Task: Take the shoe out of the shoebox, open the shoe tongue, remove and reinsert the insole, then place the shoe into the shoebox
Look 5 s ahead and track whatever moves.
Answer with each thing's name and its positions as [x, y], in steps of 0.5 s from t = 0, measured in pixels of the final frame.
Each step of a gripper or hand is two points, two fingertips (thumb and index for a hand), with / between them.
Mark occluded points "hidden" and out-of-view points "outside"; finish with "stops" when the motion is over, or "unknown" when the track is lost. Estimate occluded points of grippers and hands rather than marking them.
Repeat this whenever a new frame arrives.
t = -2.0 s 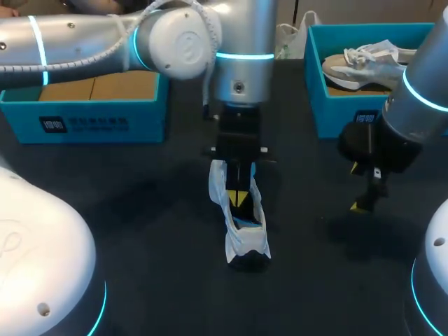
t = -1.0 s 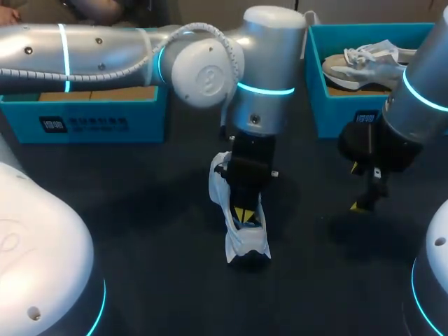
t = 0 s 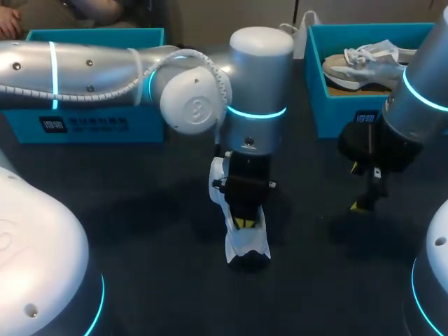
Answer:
robot's left gripper: [245, 229]/[244, 229] [234, 226]/[234, 226] [236, 231]/[236, 231] [241, 220]/[240, 220] [240, 219]/[239, 219] [240, 219]/[239, 219] [236, 218]/[236, 218] [236, 225]/[235, 225] [240, 217]/[239, 217] [233, 224]/[232, 224] [241, 225]/[241, 225]

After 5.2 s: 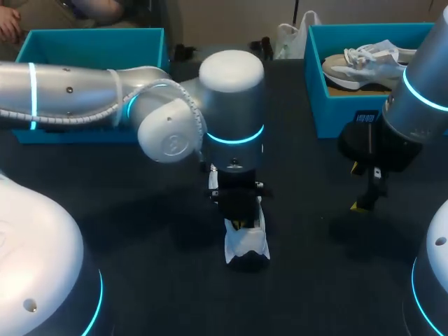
robot's left gripper: [240, 224]/[239, 224] [240, 236]/[239, 236] [255, 234]/[255, 234] [248, 220]/[247, 220] [247, 218]/[245, 218] [260, 211]/[231, 217] [260, 198]/[224, 209] [255, 181]/[219, 192] [245, 155]/[208, 165] [244, 151]/[211, 157] [241, 148]/[226, 151]

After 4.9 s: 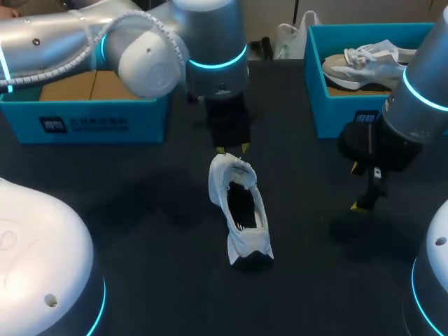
robot's left gripper: [240, 149]/[225, 152] [241, 155]/[230, 157] [241, 171]/[232, 172] [242, 174]/[231, 176] [247, 181]/[237, 182] [244, 190]/[234, 190] [244, 192]/[233, 193] [248, 189]/[237, 191] [247, 178]/[213, 190] [244, 184]/[208, 207] [236, 191]/[216, 224]

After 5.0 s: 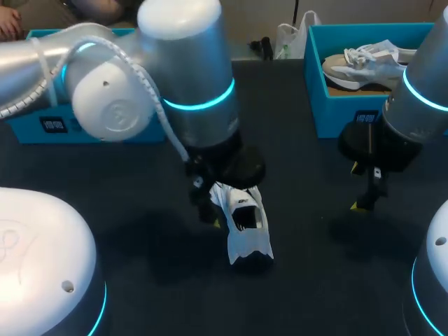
white sneaker with black logo: [241, 211] [241, 211] [241, 211] [241, 211] [241, 210] [242, 200] [242, 174] [225, 122] [208, 70] [195, 46] [185, 39]
robot's left gripper: [236, 191]/[216, 224] [239, 203]/[240, 239] [247, 217]/[253, 255] [251, 228]/[260, 264] [253, 238]/[261, 266] [256, 250]/[258, 256] [253, 229]/[253, 236] [231, 176]/[232, 182] [202, 115]/[201, 120] [189, 92]/[188, 98] [172, 76]/[171, 81]

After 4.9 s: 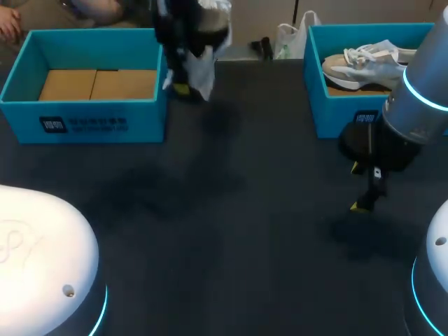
white sneaker with black logo: [196, 43] [142, 22] [106, 13] [70, 7] [57, 7] [60, 10] [67, 14] [73, 21] [80, 38] [87, 52] [82, 61]
human hand: [19, 16]/[20, 32] [12, 22]/[10, 37] [12, 32]/[7, 46] [14, 35]/[18, 44] outside outside outside outside outside outside outside
robot's left gripper: [185, 88]/[183, 93] [123, 48]/[122, 53] [106, 43]/[105, 48] [52, 26]/[50, 30] [28, 29]/[24, 32] [19, 27]/[14, 30] [10, 26]/[3, 27] [17, 26]/[10, 26] [21, 38]/[14, 37] [33, 53]/[26, 52] [27, 60]/[21, 60]

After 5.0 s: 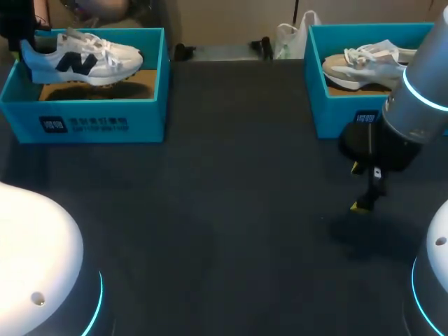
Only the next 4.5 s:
white sneaker with black logo: [82, 61] [86, 71] [91, 82] [92, 90] [94, 97] [97, 100] stops
robot's left gripper: [27, 60]/[21, 60] [34, 68]/[27, 67] [38, 83]/[31, 82] [36, 91]/[29, 90] [38, 100]/[31, 100] [42, 105]/[36, 105] [46, 108]/[40, 108] [62, 105]/[33, 104] [55, 87]/[20, 87] [38, 75]/[1, 75]

